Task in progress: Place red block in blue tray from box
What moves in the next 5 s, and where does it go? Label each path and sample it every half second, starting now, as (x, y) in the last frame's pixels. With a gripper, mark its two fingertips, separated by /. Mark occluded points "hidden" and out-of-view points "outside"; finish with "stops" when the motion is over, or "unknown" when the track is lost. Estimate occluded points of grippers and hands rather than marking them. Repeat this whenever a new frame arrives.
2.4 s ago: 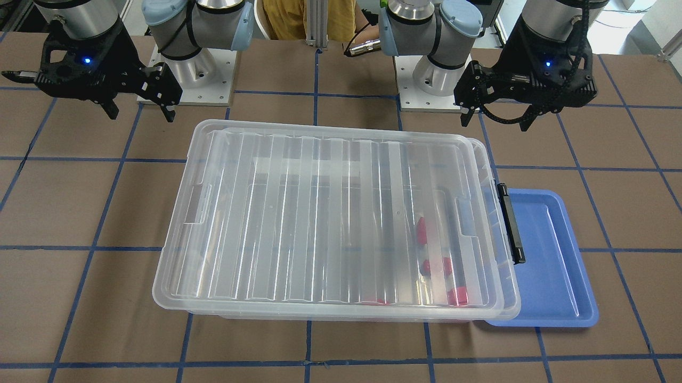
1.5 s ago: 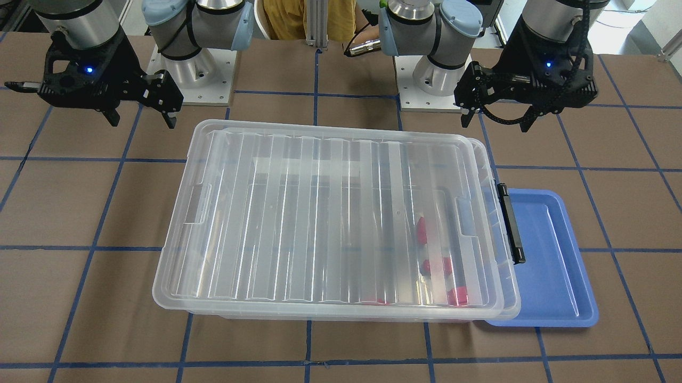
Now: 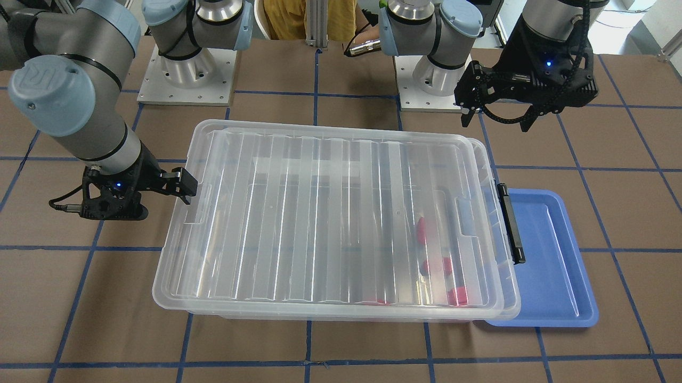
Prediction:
clear plastic box lid: (337, 217) (337, 217) (328, 217) (318, 217) (303, 217) (283, 217) (262, 216) (245, 216) (238, 215) stops
robot's left gripper: (518, 130)/(464, 127) (518, 130)/(463, 127) (518, 131)/(464, 128) (518, 131)/(464, 128) (518, 131)/(464, 128) (518, 131)/(464, 128) (518, 131)/(464, 128) (518, 131)/(464, 128) (517, 131)/(463, 128) (515, 131)/(462, 128) (491, 160)/(443, 157)
robot's right gripper: (188, 199)/(141, 199) (187, 201)/(141, 201) (181, 202)/(134, 204) (175, 202)/(126, 206) (159, 203)/(110, 207) (134, 204)/(85, 209) (113, 203)/(62, 208) (104, 202)/(53, 207) (96, 199)/(45, 203) (92, 169)/(37, 170) (113, 126)/(59, 119)

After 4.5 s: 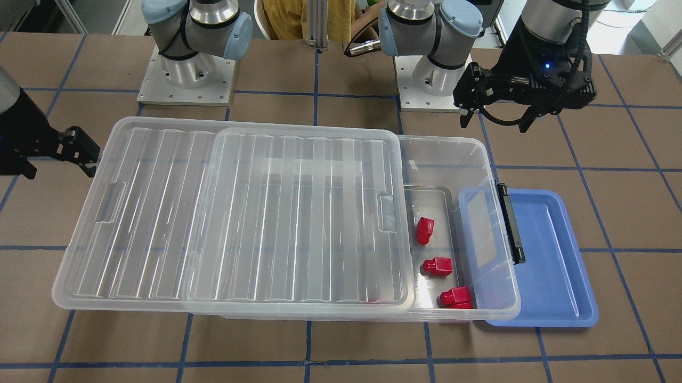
robot's left gripper: (516, 131)/(462, 128) (493, 156)/(444, 152) (471, 201)/(427, 199) (456, 210)/(414, 206) (452, 222)/(411, 218) (444, 227)/(404, 223) (438, 227)/(400, 223) (435, 226)/(398, 222) (433, 230)/(397, 226) (432, 230)/(397, 227) (428, 232)/(404, 231)
robot's right gripper: (92, 174)/(37, 176) (110, 127)/(55, 120) (146, 124)/(92, 118) (151, 123)/(98, 119) (158, 121)/(105, 117) stops

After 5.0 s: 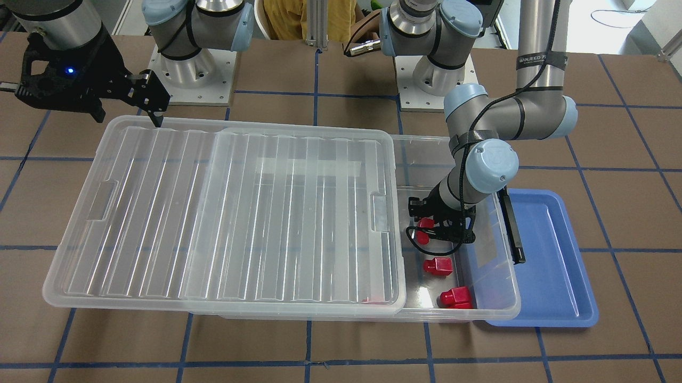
red block: (424, 230) (430, 232) (451, 231) (499, 226) (535, 235) (555, 251) (544, 259) (532, 257) stops
robot's left gripper: (427, 233)/(404, 231) (426, 235)/(413, 235) (444, 226)/(429, 226) (491, 216)/(475, 215) (560, 225)/(545, 221) (557, 248)/(543, 245) (550, 257)/(535, 253) (573, 253)/(539, 246) (581, 225)/(534, 217) (526, 174)/(471, 168) (496, 145)/(440, 139)
robot's right gripper: (158, 123)/(104, 118) (157, 121)/(104, 117) (158, 120)/(105, 116) (158, 120)/(105, 116) (158, 120)/(104, 116) (158, 122)/(104, 117) (158, 122)/(104, 117) (158, 122)/(104, 118) (156, 124)/(103, 119) (133, 146)/(79, 139) (74, 168)/(21, 163)

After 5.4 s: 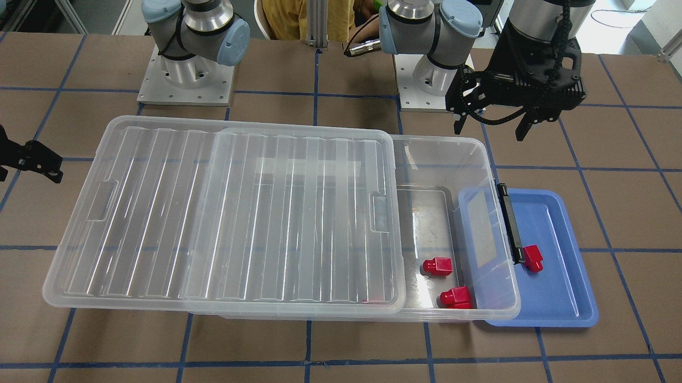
clear plastic box lid: (229, 215) (229, 215) (230, 215) (241, 216) (261, 216) (296, 217) (325, 217) (337, 217) stops
robot's right gripper: (58, 179)/(7, 177) (74, 186)/(26, 184) (80, 186)/(32, 184) (86, 185)/(40, 184) (111, 189)/(64, 188) (144, 193)/(98, 190) (174, 193)/(128, 189) (173, 194)/(125, 191) (157, 158)/(103, 155) (170, 118)/(116, 117) (180, 122)/(129, 119)

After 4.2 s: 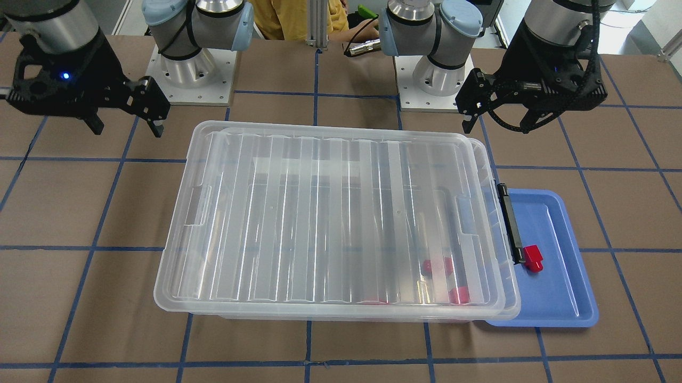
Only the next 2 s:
robot's right gripper: (158, 135)/(104, 132) (176, 116)/(123, 115) (179, 124)/(129, 120) stops

